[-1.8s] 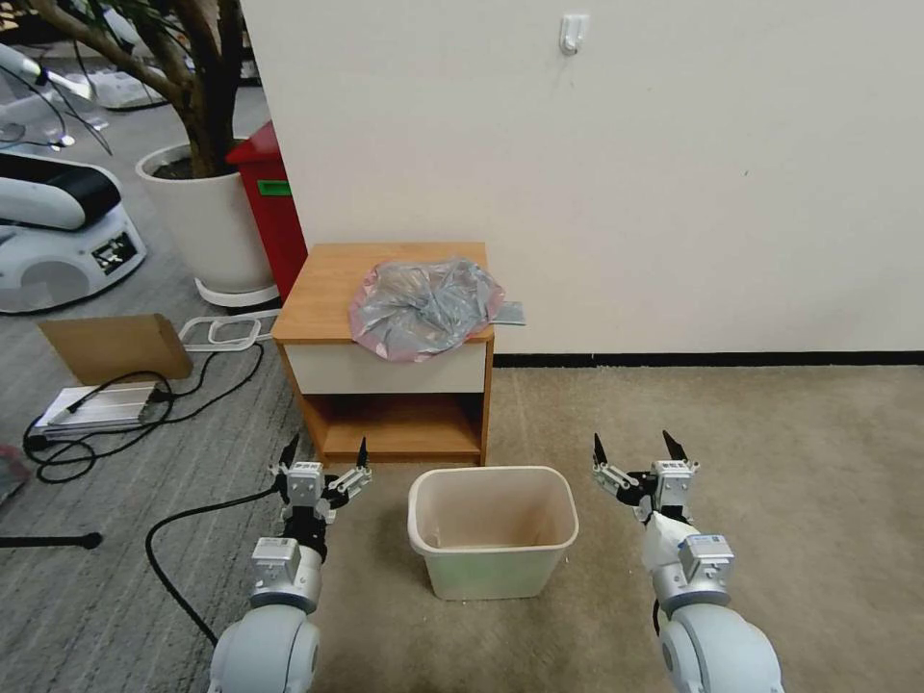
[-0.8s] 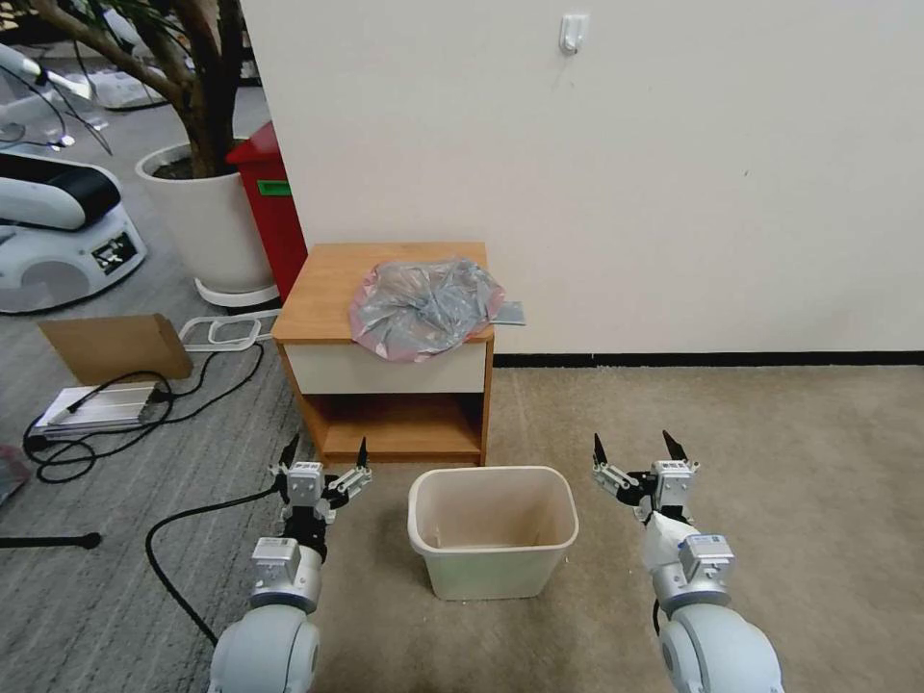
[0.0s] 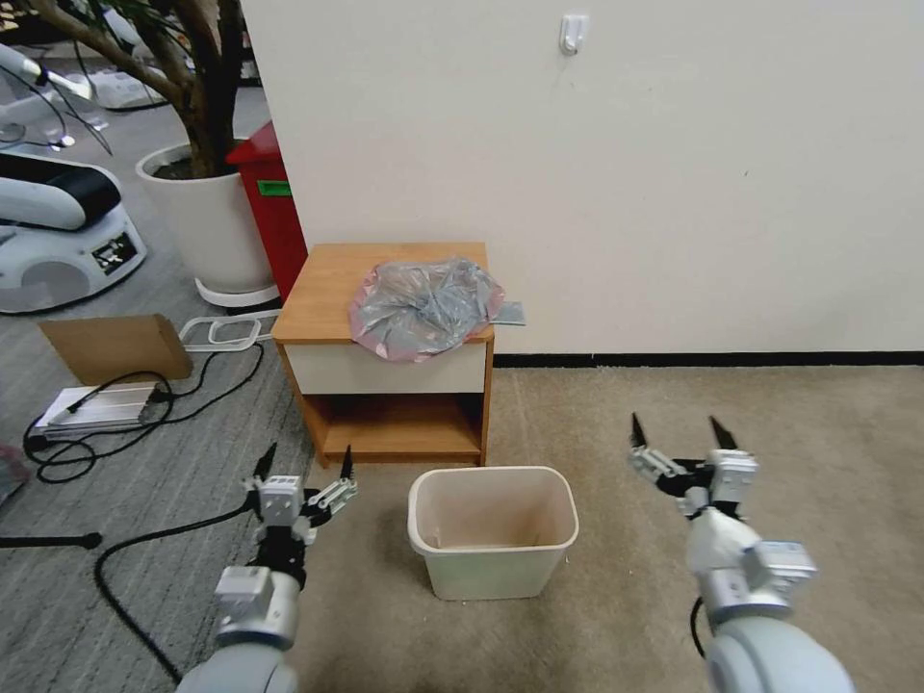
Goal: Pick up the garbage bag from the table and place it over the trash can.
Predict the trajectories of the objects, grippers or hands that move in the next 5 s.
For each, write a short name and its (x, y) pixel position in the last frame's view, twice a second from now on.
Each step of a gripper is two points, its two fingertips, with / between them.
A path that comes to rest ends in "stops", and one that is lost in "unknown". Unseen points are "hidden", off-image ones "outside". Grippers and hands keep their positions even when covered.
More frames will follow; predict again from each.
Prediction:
gray garbage bag with pink trim: (429, 309) (429, 309) (429, 309) (429, 309) (429, 309) (429, 309) (429, 309) (420, 351) (411, 393) (423, 468) (431, 514)
robot's left gripper: (279, 444)/(351, 445) (233, 470)/(321, 471) (230, 484)/(317, 487) (207, 481)/(295, 481) (164, 458)/(260, 457) (164, 454)/(260, 455) (166, 458)/(261, 457) (179, 461)/(272, 462) (185, 462)/(277, 462) (194, 463)/(284, 464) (202, 464)/(291, 464)
robot's right gripper: (708, 420)/(633, 417) (784, 402)/(694, 391) (686, 425)/(617, 416) (628, 381)/(584, 355) (528, 343)/(522, 298) (514, 342)/(507, 302) (510, 318)/(507, 301) (513, 311)/(513, 311) (501, 374)/(501, 374) (499, 453)/(499, 453) (527, 486)/(521, 480)

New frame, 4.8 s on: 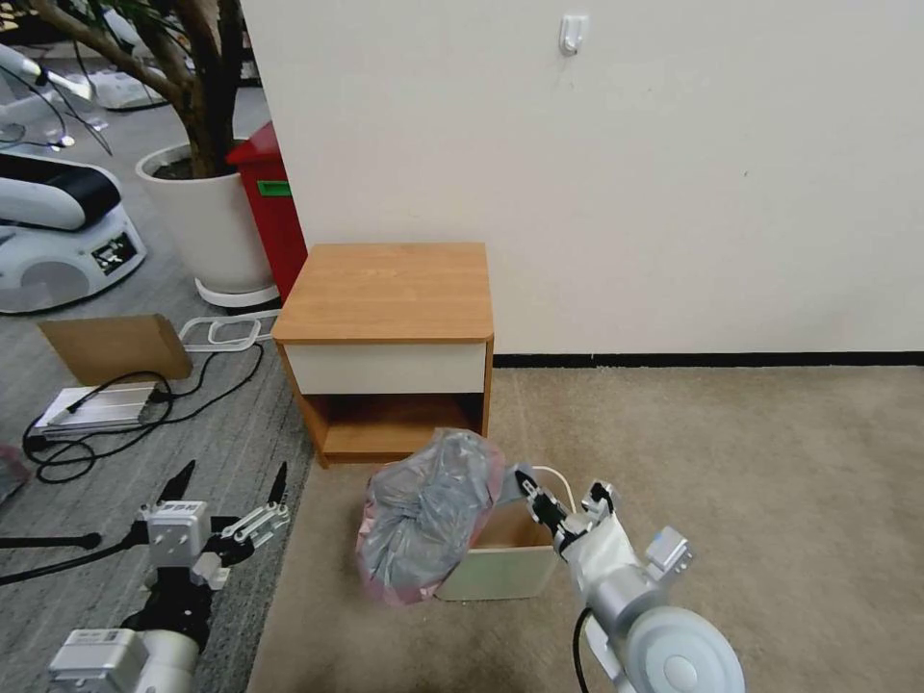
gray garbage bag with pink trim: (430, 513) (432, 516) (434, 519) (435, 520) (440, 520) (453, 518) (466, 517) (468, 517) (468, 518) (474, 506) (480, 489)
cream plastic trash can: (492, 530) (492, 530) (492, 530) (492, 530) (492, 530) (492, 530) (492, 530) (492, 530) (489, 534) (496, 516) (505, 495)
robot's left gripper: (196, 463)/(286, 463) (208, 466)/(296, 466) (254, 458)/(335, 462) (312, 447)/(381, 454) (370, 489)/(404, 491) (394, 490)/(421, 493) (397, 495)/(424, 498) (397, 500)/(424, 501) (409, 501)/(416, 502) (420, 475)/(426, 476) (427, 454)/(433, 455)
robot's right gripper: (517, 474)/(517, 474) (543, 495)/(524, 477) (585, 505)/(548, 469) (605, 506)/(566, 468) (622, 500)/(582, 461) (617, 504)/(578, 464) (614, 507)/(574, 468) (612, 513)/(572, 474) (616, 510)/(574, 471) (591, 481)/(534, 466) (567, 475)/(508, 466)

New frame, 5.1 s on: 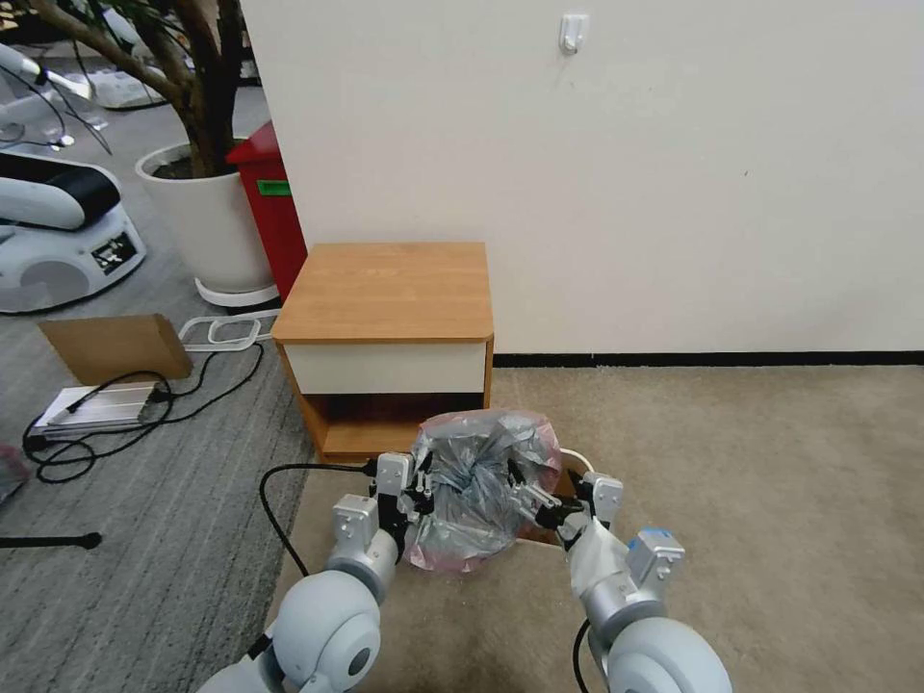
gray garbage bag with pink trim: (481, 485) (478, 478) (478, 488) (476, 500) (499, 486) (496, 477) (485, 468) (481, 463) (484, 461) (488, 458) (486, 452)
cream plastic trash can: (507, 491) (505, 484) (508, 492) (508, 497) (517, 511) (507, 504) (493, 492) (487, 483) (491, 478) stops
robot's left gripper: (426, 452)/(432, 452) (425, 440)/(431, 441) (428, 446)/(434, 447) (425, 473)/(430, 472) (429, 479)/(435, 479) (438, 480)/(444, 480) (417, 470)/(422, 468) (409, 456)/(415, 455) (415, 446)/(421, 446) (420, 447)/(425, 447) (420, 459)/(425, 458)
robot's right gripper: (569, 473)/(511, 463) (552, 472)/(497, 461) (539, 462)/(507, 455) (521, 456)/(520, 456) (567, 409)/(567, 409) (583, 416)/(581, 416) (606, 425)/(571, 430) (557, 467)/(501, 466) (547, 476)/(496, 473) (523, 474)/(498, 470) (510, 469)/(510, 469)

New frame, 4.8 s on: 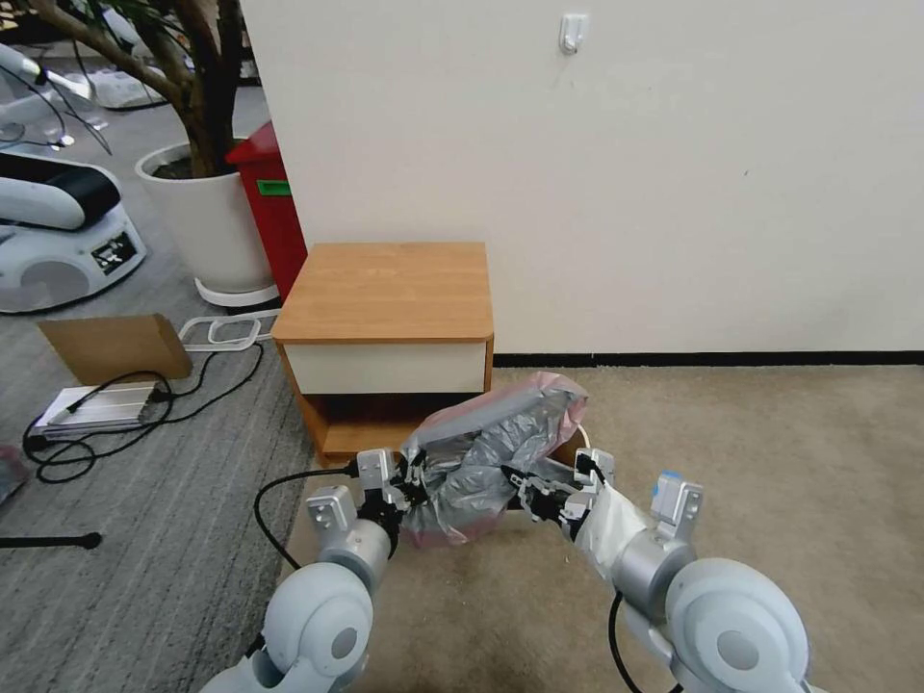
gray garbage bag with pink trim: (488, 456) (484, 445) (485, 440) (483, 442) (491, 443) (504, 447) (511, 451) (513, 453) (520, 461) (520, 466) (515, 458)
cream plastic trash can: (497, 471) (488, 475) (478, 465) (478, 467) (491, 470) (505, 474) (514, 478) (515, 480) (521, 482) (520, 469) (517, 463)
robot's left gripper: (419, 452)/(425, 451) (406, 464)/(411, 462) (393, 457)/(398, 454) (393, 460)/(398, 457) (406, 460)/(410, 458) (418, 463)/(422, 460) (425, 466)/(430, 464) (426, 467)/(431, 465) (431, 473)/(435, 470) (434, 463)/(437, 460) (431, 457)/(434, 454)
robot's right gripper: (514, 472)/(505, 470) (538, 458)/(537, 458) (568, 460)/(568, 460) (590, 455)/(570, 450) (612, 397)/(577, 373) (601, 418)/(568, 389) (588, 407)/(572, 391) (579, 398)/(579, 398) (592, 409)/(592, 409) (596, 432)/(595, 432) (602, 440)/(601, 440)

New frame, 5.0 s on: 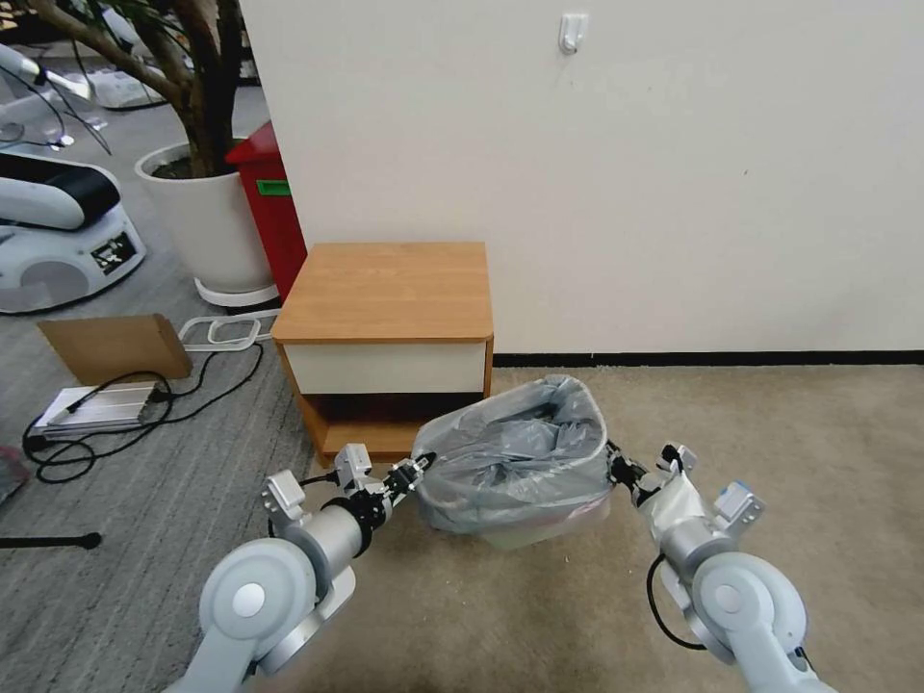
gray garbage bag with pink trim: (515, 458) (514, 453) (493, 453) (492, 489) (503, 493) (512, 497) (520, 503) (528, 510) (531, 507) stops
cream plastic trash can: (517, 463) (515, 459) (496, 460) (494, 492) (506, 497) (514, 502) (522, 508) (530, 514) (533, 511) (537, 508) (540, 508)
robot's left gripper: (431, 457)/(434, 454) (435, 458)/(438, 455) (409, 453)/(413, 450) (417, 468)/(422, 467) (428, 460)/(434, 461) (433, 456)/(439, 457) (445, 467)/(452, 469) (445, 467)/(452, 468) (448, 464)/(454, 466) (451, 462)/(458, 463) (456, 463)/(463, 464)
robot's right gripper: (602, 440)/(601, 440) (609, 441)/(609, 440) (638, 424)/(616, 411) (569, 379)/(525, 401) (454, 480)/(446, 494) (468, 487)/(468, 487) (478, 484)/(478, 484) (484, 495)/(483, 495) (489, 493)/(489, 493) stops

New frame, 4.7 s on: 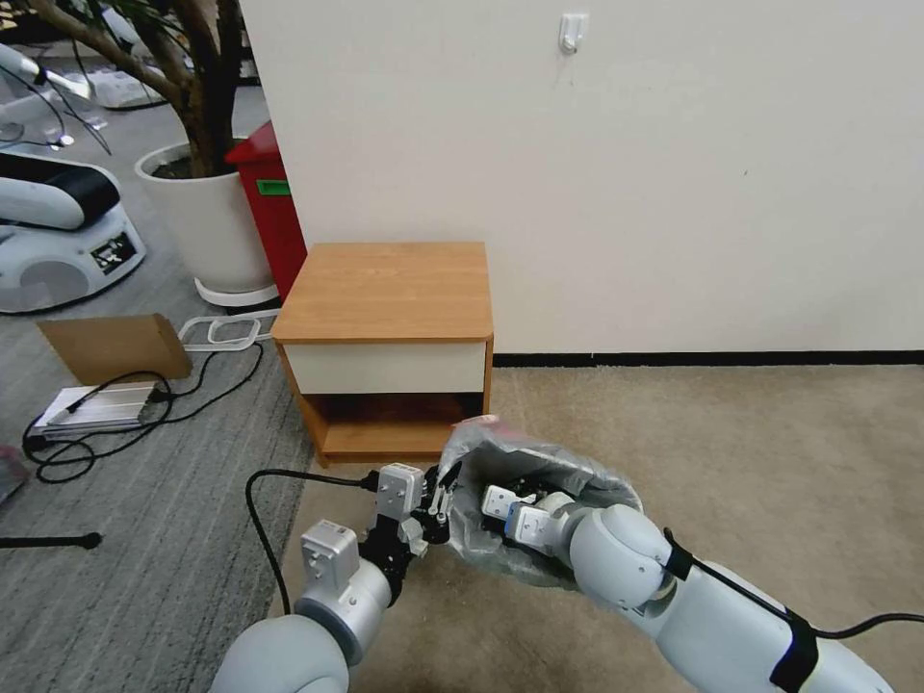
gray garbage bag with pink trim: (536, 502) (540, 506) (541, 509) (532, 513) (524, 518) (514, 524) (499, 539) (484, 553) (476, 567) (474, 582) (471, 582)
cream plastic trash can: (539, 507) (542, 509) (543, 512) (534, 516) (525, 520) (515, 526) (500, 541) (485, 556) (477, 570) (474, 583) (474, 583)
robot's left gripper: (454, 460)/(460, 461) (457, 461)/(464, 463) (456, 463)/(462, 464) (433, 465)/(439, 464) (442, 475)/(447, 475) (439, 493)/(444, 493) (446, 521)/(451, 520) (397, 522)/(402, 521) (390, 547)/(409, 543) (369, 551)/(420, 539) (262, 461)/(334, 459)
robot's right gripper: (492, 493)/(492, 493) (496, 492)/(496, 493) (495, 496)/(495, 497) (478, 498)/(478, 499) (490, 489)/(490, 489) (504, 458)/(503, 458) (645, 414)/(607, 420) (699, 443)/(619, 443) (696, 438)/(616, 438) (700, 435)/(619, 434) (718, 488)/(640, 480)

